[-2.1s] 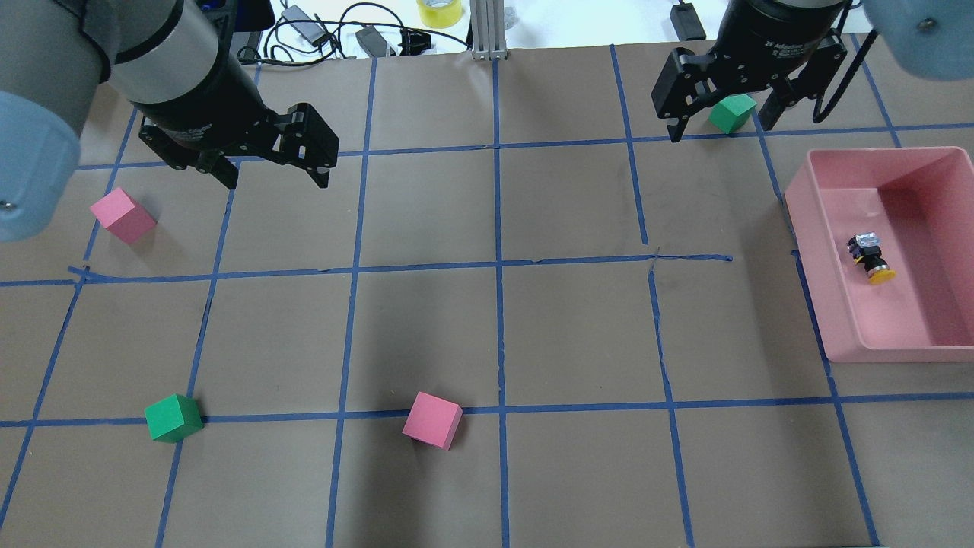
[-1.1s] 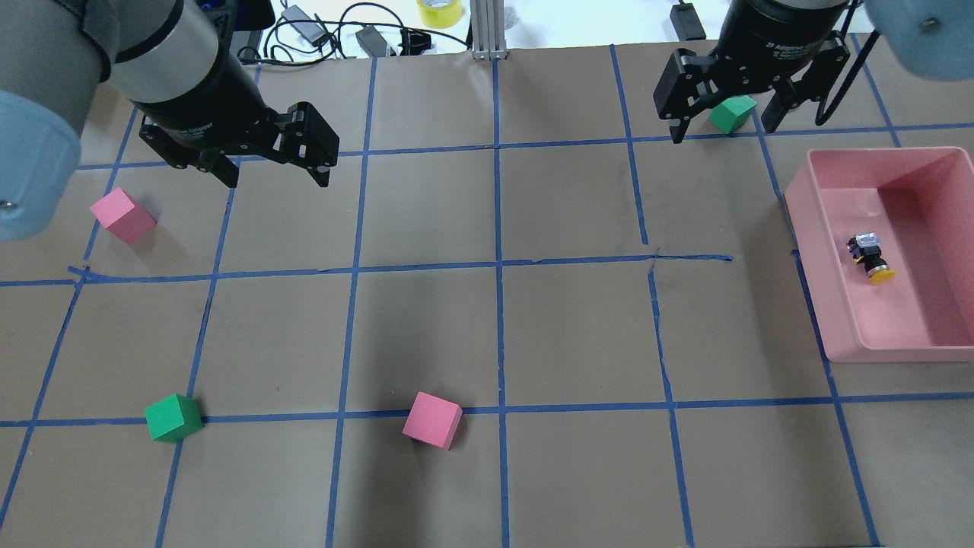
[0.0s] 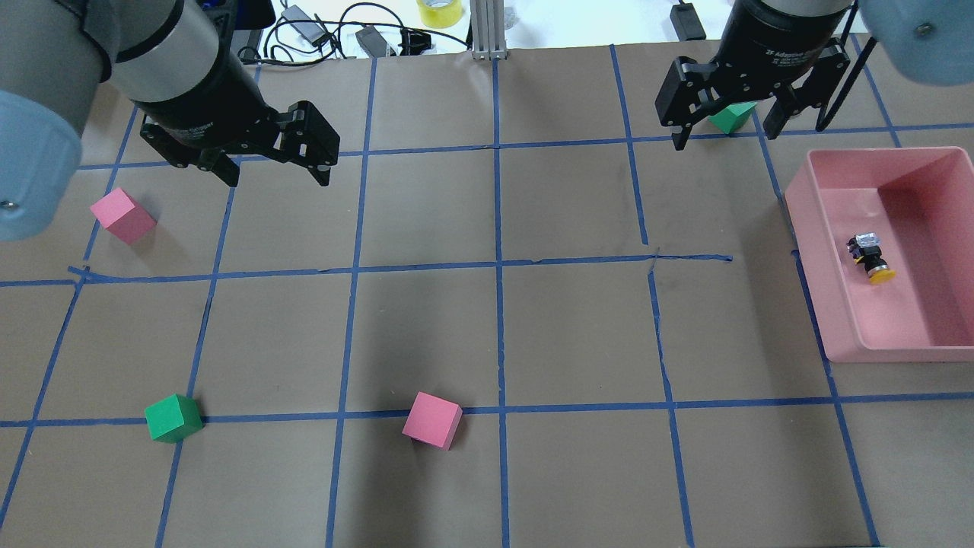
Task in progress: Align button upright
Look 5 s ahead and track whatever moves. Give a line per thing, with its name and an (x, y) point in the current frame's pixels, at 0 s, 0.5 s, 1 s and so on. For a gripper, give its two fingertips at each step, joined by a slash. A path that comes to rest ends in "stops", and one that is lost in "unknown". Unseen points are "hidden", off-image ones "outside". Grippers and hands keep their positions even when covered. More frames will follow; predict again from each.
yellow-capped black push button: (871, 259) (871, 259) (871, 259) (871, 259) (871, 259) (871, 259) (871, 259) (871, 259) (871, 259) (871, 259) (889, 249)
robot's right gripper: (679, 143)/(763, 134) (680, 141)/(764, 131) (752, 123)/(837, 119) (852, 128)/(934, 127) (896, 179)/(970, 180) (892, 201)/(958, 200) (879, 223)/(943, 221) (856, 255)/(917, 257) (849, 265)/(909, 267) (854, 270)/(898, 271) (876, 268)/(897, 268)

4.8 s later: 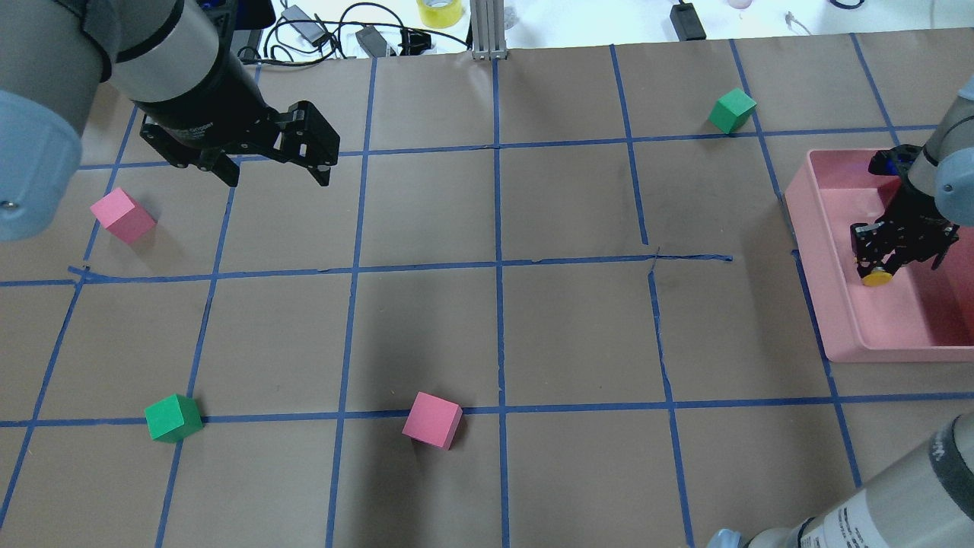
yellow-capped black push button: (874, 260) (915, 231) (894, 186) (808, 159) (662, 157) (532, 181) (494, 200) (486, 208) (482, 213) stops
robot's right gripper: (866, 272)/(887, 273) (904, 247)/(927, 247) (920, 198)/(945, 197) (775, 166)/(799, 163) (596, 174)/(617, 173) (513, 193)/(531, 194) (483, 212)/(501, 212) (481, 218)/(499, 217) (474, 223)/(491, 223) (474, 224)/(492, 224) (465, 222)/(503, 220)

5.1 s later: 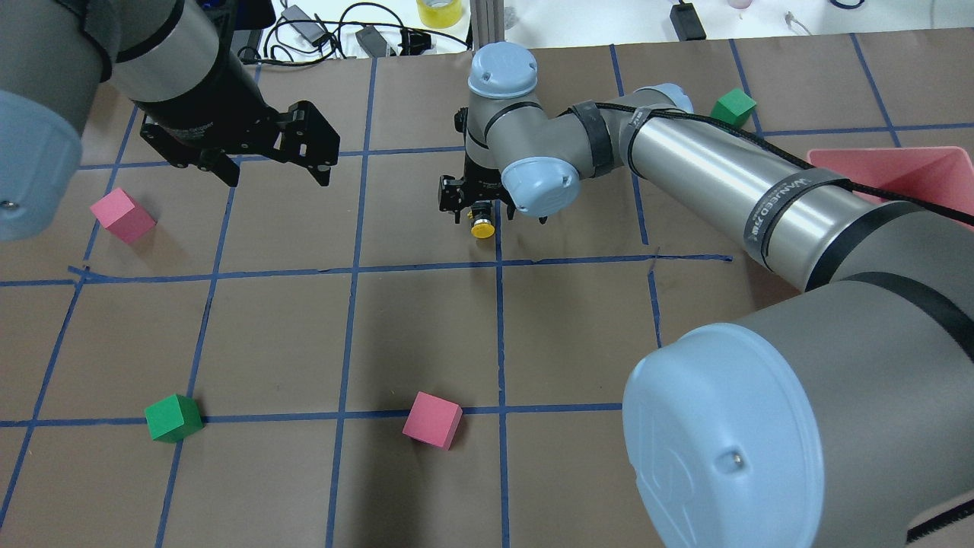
robot's left gripper: (240, 179)/(323, 178) (240, 179)/(323, 177) (240, 179)/(323, 177) (240, 179)/(323, 177) (239, 179)/(322, 177) (239, 180)/(322, 178) (266, 185)/(342, 184) (304, 195)/(368, 194) (320, 199)/(379, 194) (369, 188)/(423, 183) (424, 218)/(480, 213)
robot's right gripper: (462, 219)/(506, 216) (497, 199)/(553, 189) (582, 178)/(647, 170) (653, 168)/(725, 161) (672, 156)/(749, 150) (681, 154)/(760, 147) (682, 152)/(762, 145) (683, 152)/(763, 144) (683, 153)/(763, 145) (684, 156)/(764, 148) (699, 158)/(780, 147)

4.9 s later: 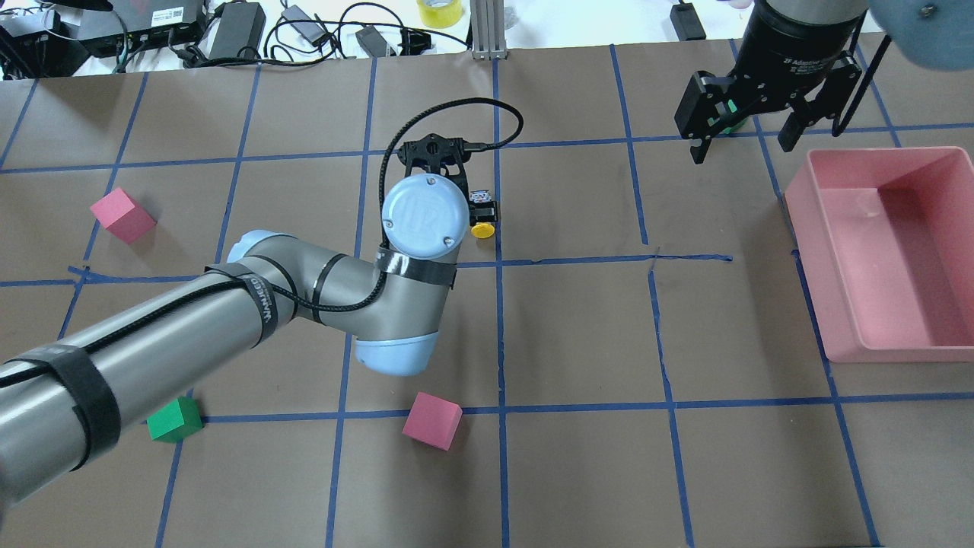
yellow-capped black push button: (481, 215) hidden hidden hidden hidden hidden hidden (484, 202) (499, 235) (504, 249) (503, 250)
robot's left gripper: (419, 215)/(476, 210) (453, 231)/(506, 226) (462, 227)/(513, 227) (460, 222)/(508, 222) (461, 224)/(504, 222) (472, 220)/(494, 219) (470, 197)/(493, 196) (470, 205)/(494, 197) (497, 244)/(515, 227) (498, 257)/(512, 237) (500, 255)/(512, 235)

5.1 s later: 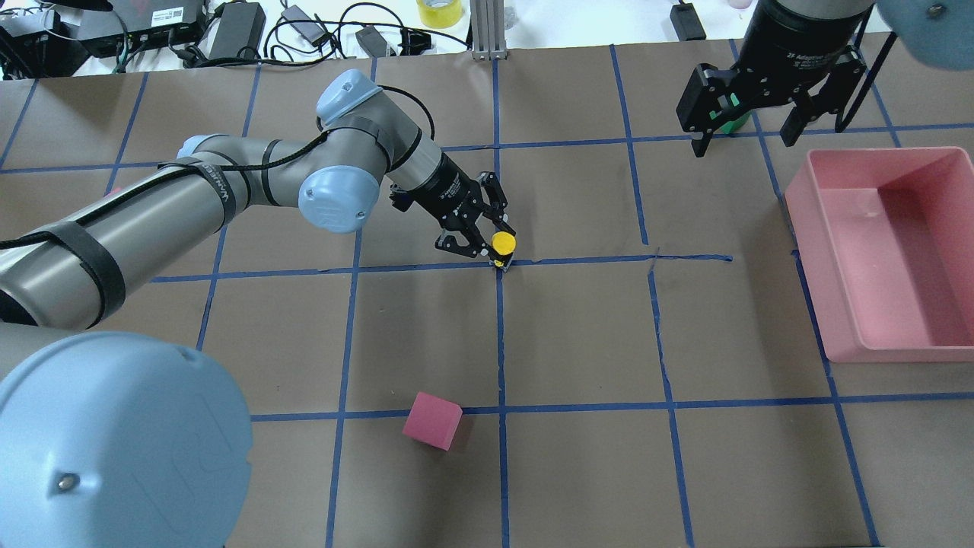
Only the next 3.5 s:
robot's left gripper: (498, 255)/(510, 234) (491, 261)/(509, 228) (468, 242)/(498, 194) (401, 220)/(449, 181) (307, 205)/(375, 198) (258, 175)/(338, 179) (249, 146)/(329, 160) (265, 151)/(341, 164)

